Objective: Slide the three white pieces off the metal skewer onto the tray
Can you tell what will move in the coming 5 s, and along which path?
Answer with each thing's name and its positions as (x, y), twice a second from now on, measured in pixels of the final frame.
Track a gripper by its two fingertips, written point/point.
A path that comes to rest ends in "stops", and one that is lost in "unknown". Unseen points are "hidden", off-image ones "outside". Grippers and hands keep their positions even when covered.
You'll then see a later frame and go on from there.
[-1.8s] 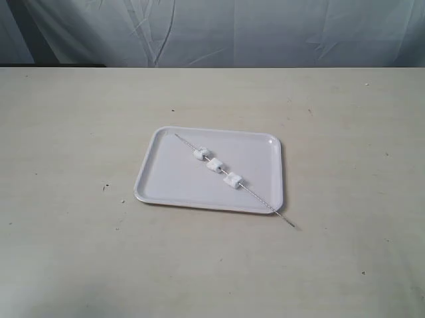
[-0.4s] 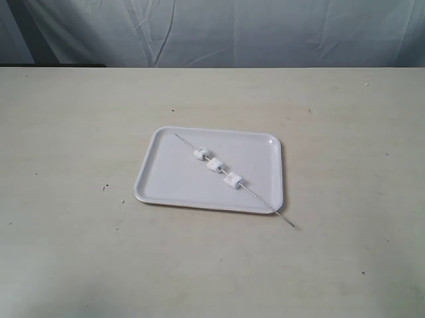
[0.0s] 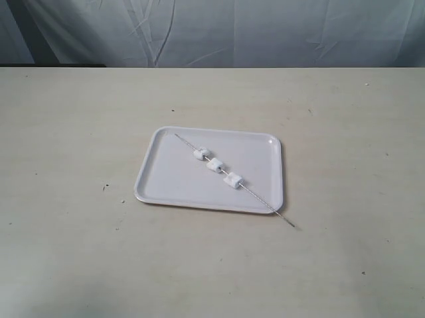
metal skewer: (235, 180) (235, 180) (235, 180) (235, 180) (235, 180) (235, 180) (235, 180) (235, 180) (235, 181) (241, 174) (226, 161)
white marshmallow piece: (201, 154) (201, 154) (201, 154) (201, 154) (201, 154) (201, 154) (201, 154) (201, 154) (201, 154) (207, 149) (190, 134)
white marshmallow piece: (215, 165) (215, 165) (215, 165) (215, 165) (215, 165) (215, 165) (215, 165) (215, 165) (215, 166) (221, 160) (206, 145)
white marshmallow piece: (233, 180) (233, 180) (233, 180) (233, 180) (233, 180) (233, 180) (233, 180) (233, 180) (234, 181) (239, 175) (225, 161)
robot's left gripper: outside outside outside outside (27, 135)/(27, 135) (75, 175)/(75, 175) (89, 179)/(89, 179) (93, 176)/(93, 176) (93, 176)/(93, 176) (93, 175)/(93, 175) (95, 160)/(96, 160)
robot's right gripper: outside outside (406, 140)/(406, 140) (364, 113)/(364, 113) (328, 135)/(328, 135) (285, 164)/(296, 160) (259, 181)/(269, 172) (251, 201)/(262, 190) (251, 208)/(262, 198) (255, 202)/(255, 201) (240, 184)/(241, 183)

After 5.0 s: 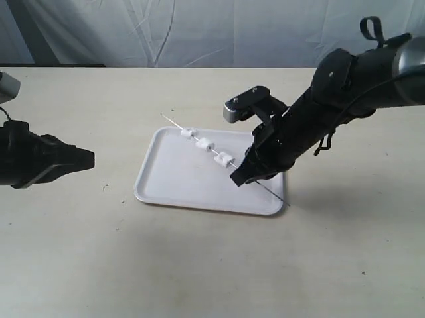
metal skewer: (225, 160) (214, 133) (210, 132) (207, 123) (205, 121) (197, 122) (187, 120) (186, 121) (192, 129) (209, 154) (238, 135)
white marshmallow piece: (189, 133) (177, 99) (172, 97) (169, 87) (166, 84) (158, 84) (150, 80) (149, 80) (145, 71) (126, 57) (163, 110)
white marshmallow piece: (205, 144) (193, 115) (189, 112) (186, 103) (184, 101) (175, 101) (166, 99) (165, 100) (170, 105) (187, 129) (220, 111)
white marshmallow piece: (224, 160) (213, 133) (209, 132) (207, 124) (205, 122) (197, 123) (188, 121) (187, 122) (191, 129) (207, 153) (235, 132)
robot's left gripper: (96, 160)/(96, 160) (114, 139)/(122, 127) (124, 103)/(131, 87) (148, 122)/(156, 108) (144, 93)/(153, 78) (146, 86)/(155, 71) (142, 87)/(151, 72) (146, 80)/(147, 79) (143, 75)/(144, 75) (121, 54)/(122, 53) (160, 101)/(161, 101)
robot's right gripper: (239, 180)/(240, 179) (229, 155)/(230, 155) (224, 155)/(225, 155) (222, 145)/(223, 145) (222, 144)/(223, 144) (215, 148)/(216, 147) (202, 147)/(202, 147) (200, 150)/(201, 149) (201, 156)/(202, 156) (221, 186)/(222, 186) (254, 157)/(255, 157)

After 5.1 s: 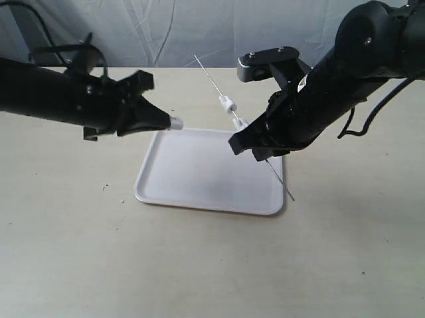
metal skewer: (244, 128) (246, 134) (238, 126) (231, 120) (226, 114) (220, 98) (210, 95) (207, 95) (208, 95) (203, 97) (198, 103)
white marshmallow piece: (175, 123) (193, 164) (193, 168) stops
white marshmallow piece: (228, 104) (228, 111) (224, 101) (220, 96) (215, 92) (211, 77) (201, 74) (199, 74) (200, 74) (193, 72) (184, 72)
white marshmallow piece: (241, 125) (242, 131) (234, 121) (228, 117) (225, 115) (222, 102) (212, 99) (209, 99) (209, 99) (204, 101) (198, 106)
robot's left gripper: (171, 122)/(172, 121) (173, 141)/(193, 123) (183, 119)/(201, 101) (200, 111)/(213, 94) (194, 107)/(208, 94) (193, 73)/(207, 59) (191, 72)/(205, 59) (197, 68)/(203, 62) (200, 65)/(200, 65) (188, 61)/(188, 61) (180, 55)/(181, 54)
robot's right gripper: (253, 156)/(254, 156) (254, 162)/(255, 162) (238, 149)/(239, 149) (237, 161)/(238, 161) (233, 141)/(234, 141) (227, 131)/(228, 131) (216, 128)/(217, 128) (213, 129)/(214, 129) (213, 129)/(214, 129) (210, 130)/(211, 130) (201, 139)/(202, 139)

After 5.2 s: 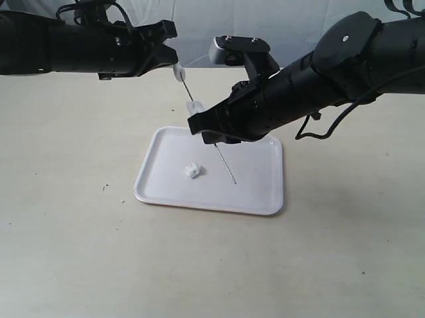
metal skewer: (197, 107) (193, 114) (212, 119) (221, 132) (235, 118) (236, 102) (228, 103) (225, 104) (223, 104) (224, 110) (222, 122)
white marshmallow piece: (179, 72) (168, 76) (177, 83) (177, 91) (192, 73) (198, 53) (189, 54) (185, 56) (183, 57) (178, 60) (164, 61)
white marshmallow piece: (196, 109) (193, 117) (213, 117) (219, 128) (233, 112) (233, 95) (224, 96) (220, 97) (217, 96) (218, 103) (222, 120)
robot's left gripper: (175, 55)/(175, 55) (167, 58)/(168, 58) (170, 65)/(171, 65) (159, 59)/(160, 59) (173, 57)/(173, 56) (177, 62)/(191, 50) (178, 60)/(192, 48) (181, 61)/(189, 47) (181, 56)/(182, 53) (176, 58)/(178, 56) (161, 58)/(162, 56)
robot's right gripper: (200, 141)/(201, 141) (200, 144)/(201, 144) (224, 146)/(225, 145) (230, 158)/(231, 157) (256, 134)/(257, 134) (245, 117)/(247, 117) (235, 125)/(236, 124) (229, 122)/(230, 122) (228, 122)/(229, 121) (228, 130)/(230, 130) (234, 150)/(235, 150)

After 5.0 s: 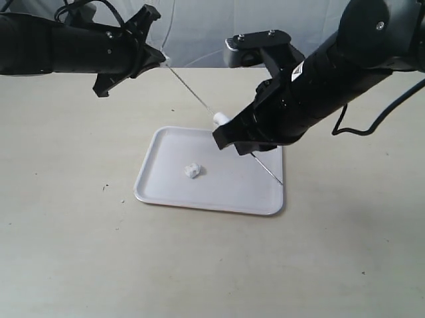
metal skewer: (222, 122) (266, 116) (250, 91) (240, 92) (216, 111) (223, 125) (221, 118) (214, 108) (211, 105) (211, 102) (210, 100)
white marshmallow piece: (164, 61) (177, 70) (205, 101) (202, 109) (203, 101) (191, 136) (177, 142) (171, 136) stops
white marshmallow piece: (222, 120) (261, 110) (249, 87) (239, 89) (217, 112) (223, 126) (219, 114) (210, 100) (206, 96) stops
robot's left gripper: (161, 58)/(162, 56) (176, 67)/(177, 66) (191, 117)/(209, 95) (187, 126)/(207, 104) (190, 117)/(210, 95) (185, 114)/(205, 93) (193, 119)/(213, 97) (196, 107)/(210, 89) (196, 99)/(207, 85) (201, 97)/(212, 82) (207, 90)/(209, 87)
robot's right gripper: (234, 150)/(235, 150) (275, 137)/(276, 136) (263, 114)/(264, 113) (251, 115)/(252, 114) (225, 138)/(227, 137) (219, 156)/(220, 156) (233, 138)/(234, 138) (217, 124)/(218, 124) (216, 121)/(217, 121) (213, 117)/(214, 116) (213, 115)/(214, 115)

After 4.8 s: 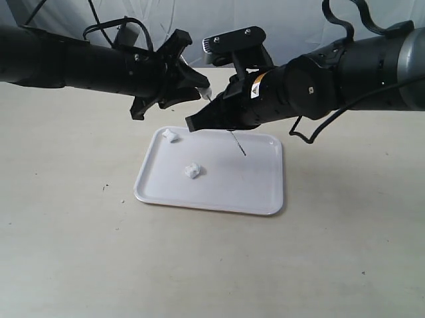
metal skewer: (210, 100) (211, 102) (215, 113) (214, 119) (214, 113) (222, 127) (238, 138) (251, 155) (262, 131) (259, 137) (251, 153)
white marshmallow piece: (205, 92) (205, 94) (203, 95) (199, 96) (199, 97) (195, 89) (197, 87) (171, 82) (165, 137) (165, 164) (165, 164)
robot's left gripper: (203, 95)/(213, 82) (207, 90)/(208, 88) (202, 89)/(203, 88) (198, 89)/(199, 88) (196, 88)/(197, 87) (190, 81)/(191, 80) (193, 79)/(194, 78) (171, 76)/(172, 75) (194, 144)/(205, 139) (192, 100)/(197, 98) (148, 95)/(153, 94)
robot's right gripper: (213, 115)/(214, 115) (214, 119)/(215, 119) (218, 130)/(219, 130) (217, 141)/(218, 141) (221, 137)/(222, 136) (228, 151)/(229, 151) (245, 166)/(246, 165) (264, 184)/(265, 184) (278, 144)/(279, 143) (269, 166)/(270, 165) (258, 178)/(261, 176)

